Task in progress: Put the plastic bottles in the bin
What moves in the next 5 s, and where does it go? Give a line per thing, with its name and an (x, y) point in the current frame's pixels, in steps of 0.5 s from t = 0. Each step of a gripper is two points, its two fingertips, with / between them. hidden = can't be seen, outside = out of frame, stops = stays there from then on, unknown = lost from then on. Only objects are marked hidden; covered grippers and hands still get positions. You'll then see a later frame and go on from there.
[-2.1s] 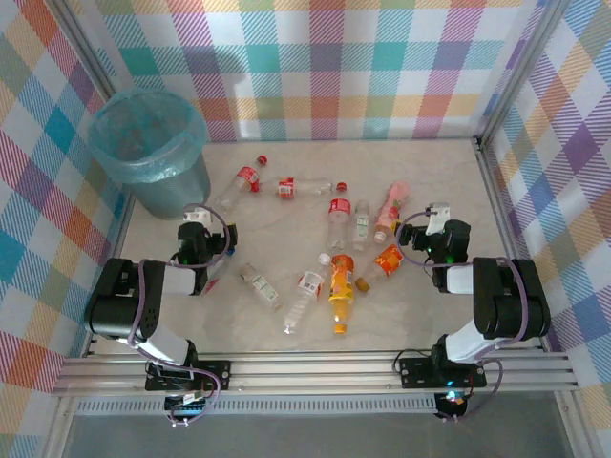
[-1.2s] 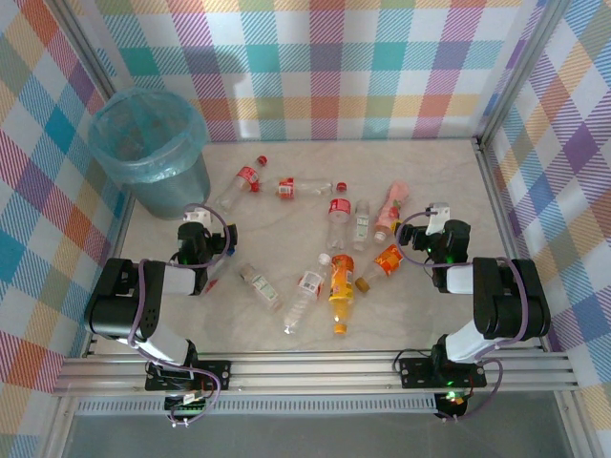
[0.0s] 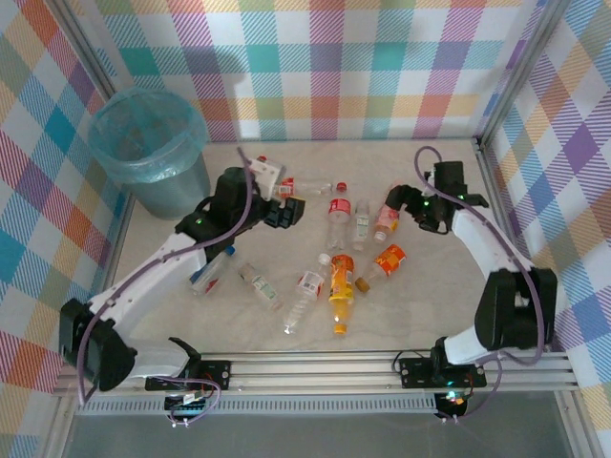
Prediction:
pink bottle with white cap: (390, 210) (390, 210) (391, 210) (388, 194) (365, 173) (341, 169) (328, 174) (322, 177) (278, 158) (199, 119) (133, 79)
robot's left gripper: (271, 188)/(300, 201) (290, 206)/(318, 220) (291, 206)/(319, 220) (294, 187)/(325, 195) (301, 153)/(331, 150) (316, 155)/(342, 152) (315, 151)/(335, 150) (314, 152)/(332, 150) (281, 137)/(301, 133) (173, 100)/(197, 90) (95, 61)/(120, 47)
robot's right gripper: (392, 202)/(416, 216) (383, 213)/(405, 226) (378, 214)/(397, 225) (381, 211)/(396, 218) (348, 187)/(362, 184) (336, 188)/(346, 180) (322, 197)/(331, 187) (317, 202)/(326, 190) (313, 188)/(329, 170) (266, 158)/(282, 146) (195, 163)/(210, 155)

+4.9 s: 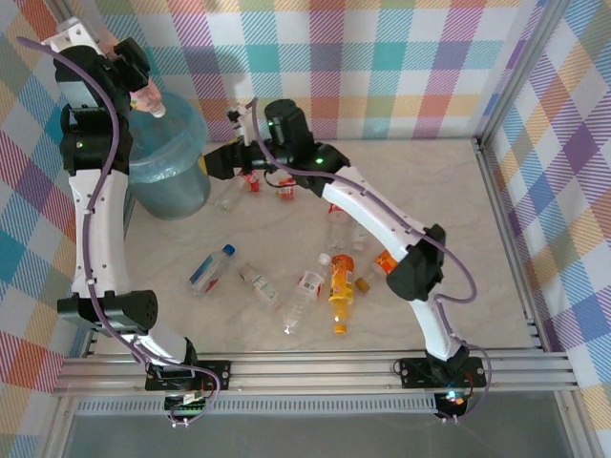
pink bottle with white cap: (131, 74) (145, 112) (162, 128) (155, 142) (139, 158) hidden hidden hidden hidden hidden hidden
small clear bottle with white label: (361, 225) hidden hidden hidden (361, 225) (361, 225) (362, 225) (364, 224) (366, 221) (357, 209) (346, 196)
robot's left gripper: (98, 59)/(124, 44) (118, 95)/(139, 83) (145, 126)/(167, 114) (129, 105)/(159, 90) (148, 106)/(183, 96) (293, 177)/(322, 191) (309, 209)/(339, 214) (310, 215)/(340, 217) (311, 210)/(342, 213) (315, 177)/(343, 175) (325, 162)/(344, 159)
robot's right gripper: (201, 162)/(216, 153) (192, 174)/(207, 168) (197, 186)/(213, 181) (201, 184)/(218, 178) (288, 194)/(310, 189) (359, 234)/(385, 236) (354, 236)/(378, 240) (355, 233)/(379, 238) (358, 232)/(375, 235) (358, 202)/(375, 202) (340, 210)/(352, 201)

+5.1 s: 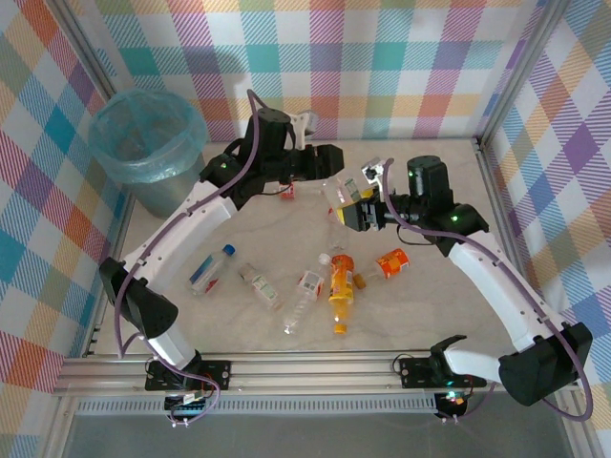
small clear bottle with white label: (344, 194) (332, 194) (308, 193) (224, 138) (172, 114) (144, 117) (156, 131) hidden hidden hidden hidden
robot's left gripper: (326, 161)/(343, 159) (320, 162)/(332, 160) (286, 155)/(298, 153) (190, 115)/(204, 109) (103, 74)/(118, 65) (114, 97)/(127, 90) (139, 121)/(151, 114) (138, 123)/(159, 111) (126, 82)/(154, 70) (249, 154)/(276, 162) (301, 212)/(315, 236)
robot's right gripper: (338, 211)/(350, 202) (333, 213)/(344, 203) (307, 216)/(327, 192) (236, 186)/(256, 160) (188, 165)/(210, 151) (178, 177)/(201, 163) (181, 184)/(204, 171) (183, 187)/(206, 173) (220, 189)/(247, 173) (334, 227)/(368, 227) (369, 274)/(395, 292)

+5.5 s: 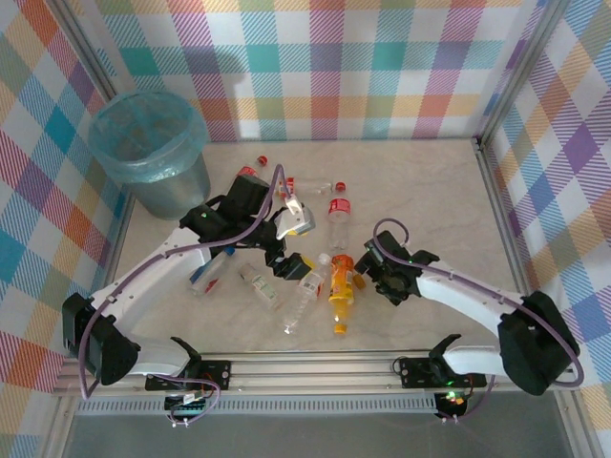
clear bottle with orange label and gold cap: (385, 266) (386, 266) (388, 266) (389, 253) (388, 232) (374, 222) (362, 220) (356, 214) (352, 202) (314, 169) (218, 123)
robot's left gripper: (307, 234)/(314, 267) (305, 235)/(312, 269) (304, 234)/(311, 268) (299, 220)/(314, 250) (311, 169)/(337, 185) (342, 183)/(364, 188) (357, 204)/(376, 210) (360, 203)/(373, 208) (357, 193)/(370, 199) (305, 150)/(321, 154) (199, 114)/(218, 107)
robot's right gripper: (363, 269)/(387, 290) (362, 263)/(380, 280) (370, 264)/(386, 280) (371, 262)/(386, 274) (374, 243)/(390, 249) (360, 232)/(373, 233) (349, 232)/(360, 231) (347, 232)/(358, 231) (349, 225)/(364, 223) (344, 197)/(360, 192) (299, 173)/(315, 165)

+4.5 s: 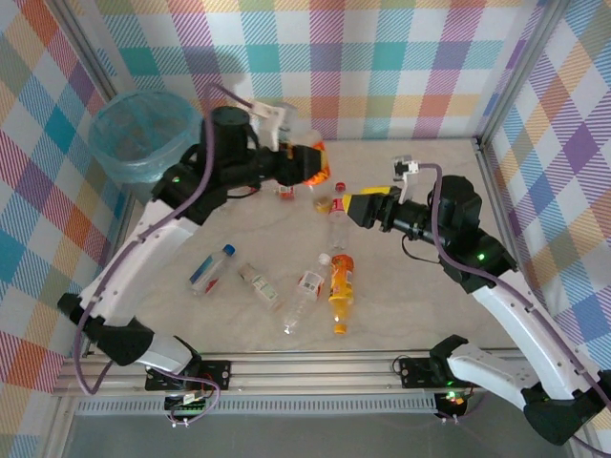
clear bottle with orange label and gold cap: (314, 169) (218, 123) (167, 118) (135, 134) (136, 148) hidden hidden hidden hidden hidden hidden
robot's left gripper: (307, 151)/(323, 155) (201, 114)/(220, 108) (111, 84)/(129, 72) (105, 122)/(122, 113) (129, 149)/(145, 142) (125, 146)/(150, 135) (118, 133)/(144, 122) (106, 108)/(139, 97) (172, 142)/(205, 143) (247, 196)/(274, 208) (267, 219)/(295, 229)
robot's right gripper: (344, 198)/(360, 193) (301, 173)/(316, 165) (222, 158)/(237, 151) (198, 179)/(212, 172) (199, 184)/(214, 177) (200, 185)/(214, 178) (200, 185)/(215, 178) (223, 194)/(243, 186) (287, 234)/(312, 227) (333, 284)/(360, 282) (329, 298)/(357, 297)

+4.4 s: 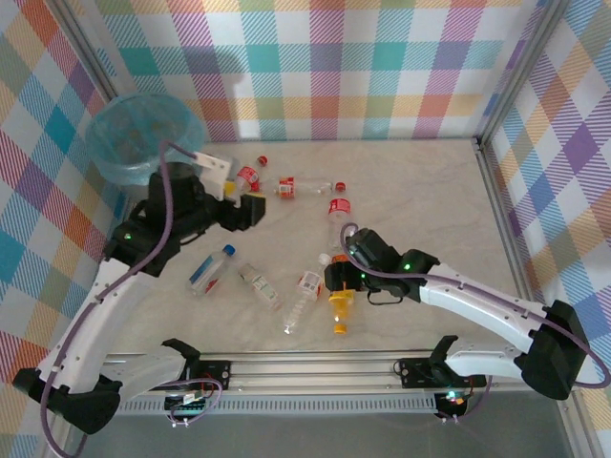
orange bottle with yellow cap: (341, 291) (342, 291) (342, 290) (341, 283) (335, 264) (330, 246) (305, 210) (268, 164) (231, 117) (155, 82) (141, 102)
robot's left gripper: (235, 186)/(263, 197) (267, 219)/(295, 229) (262, 218)/(291, 226) (262, 212)/(292, 220) (283, 199)/(311, 208) (314, 207)/(337, 214) (320, 212)/(334, 216) (313, 203)/(327, 206) (245, 129)/(264, 128) (122, 59)/(142, 52) (103, 88)/(119, 79)
robot's right gripper: (329, 278)/(356, 276) (330, 296)/(358, 295) (331, 301)/(355, 301) (337, 293)/(356, 293) (342, 271)/(360, 268) (323, 251)/(340, 244) (315, 252)/(330, 246) (311, 248)/(334, 240) (287, 201)/(316, 192) (232, 196)/(257, 184) (231, 200)/(256, 188)

